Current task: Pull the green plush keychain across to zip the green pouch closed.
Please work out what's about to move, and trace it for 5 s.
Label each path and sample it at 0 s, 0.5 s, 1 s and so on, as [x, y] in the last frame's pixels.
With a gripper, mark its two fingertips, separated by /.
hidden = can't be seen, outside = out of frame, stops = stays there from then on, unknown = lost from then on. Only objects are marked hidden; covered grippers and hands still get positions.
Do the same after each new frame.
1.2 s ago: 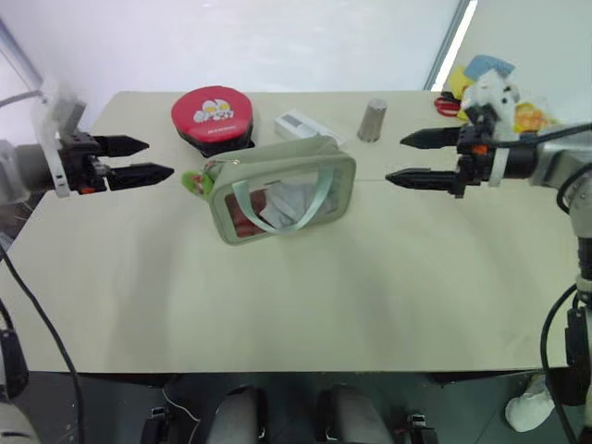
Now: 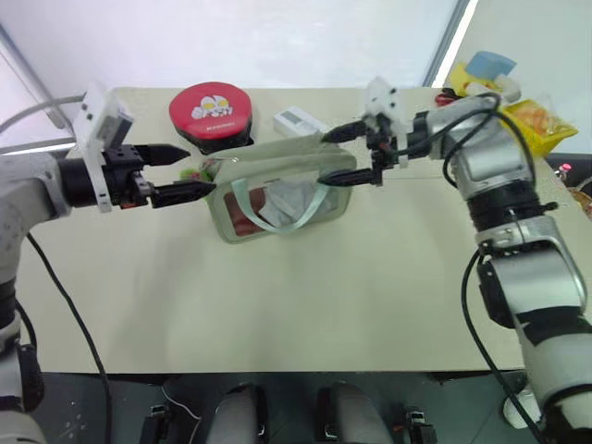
green zip pouch: [280, 188] [288, 186] [299, 193] [306, 199] [308, 199] [307, 201] [306, 201] [304, 202] stops
green plush keychain: [196, 178] [204, 175] [217, 172] [227, 170] [228, 169] [228, 170] [224, 168] [243, 167] [275, 162] [276, 153] [277, 153]
left gripper: [191, 154]/[217, 186] [180, 163]/[209, 192] [181, 162]/[210, 191] [181, 162]/[209, 189] [187, 160]/[214, 183] [205, 152]/[229, 171] [211, 156]/[221, 168] [237, 159]/[238, 166] [255, 146]/[264, 161] [226, 142]/[245, 170] [219, 179]/[236, 205]
right gripper: [320, 140]/[316, 180] [332, 157]/[325, 176] [344, 171]/[336, 195] [358, 181]/[352, 208] [370, 184]/[364, 202] [369, 188]/[361, 199] [368, 187]/[360, 198] [365, 186]/[357, 197] [361, 185]/[353, 195] stops

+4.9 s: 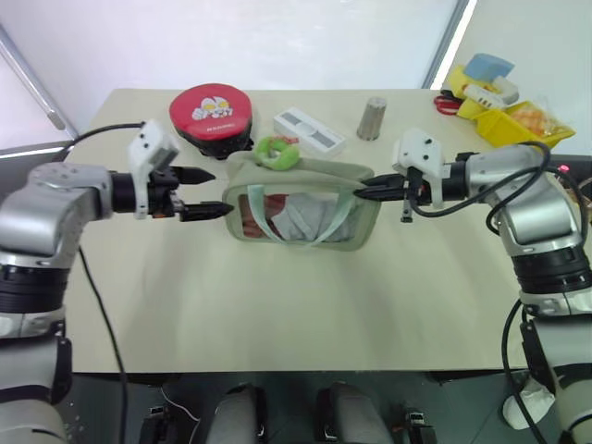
green zip pouch: [301, 202] [301, 202] [303, 202] [306, 202] [307, 202] [314, 200] [323, 199] [321, 200] [322, 201] stops
green plush keychain: [277, 153] [278, 154] [281, 156] [284, 158] [284, 160] [292, 152] [332, 134] [394, 126] [427, 157] [418, 201] [403, 226]
left gripper: [216, 177]/[235, 207] [229, 187]/[239, 198] [231, 189]/[241, 197] [234, 190]/[243, 198] [235, 191]/[243, 198] [238, 190]/[247, 197] [244, 190]/[252, 196] [245, 190]/[254, 196] [246, 191]/[255, 198] [246, 194]/[256, 201] [229, 187]/[245, 207]
right gripper: [361, 181]/[352, 192] [360, 181]/[352, 192] [338, 167]/[329, 178] [311, 149]/[300, 161] [297, 148]/[287, 159] [302, 146]/[296, 153] [342, 129]/[337, 135] [405, 124]/[401, 128] [440, 157]/[436, 160] [428, 199]/[425, 203] [426, 199]/[410, 218]

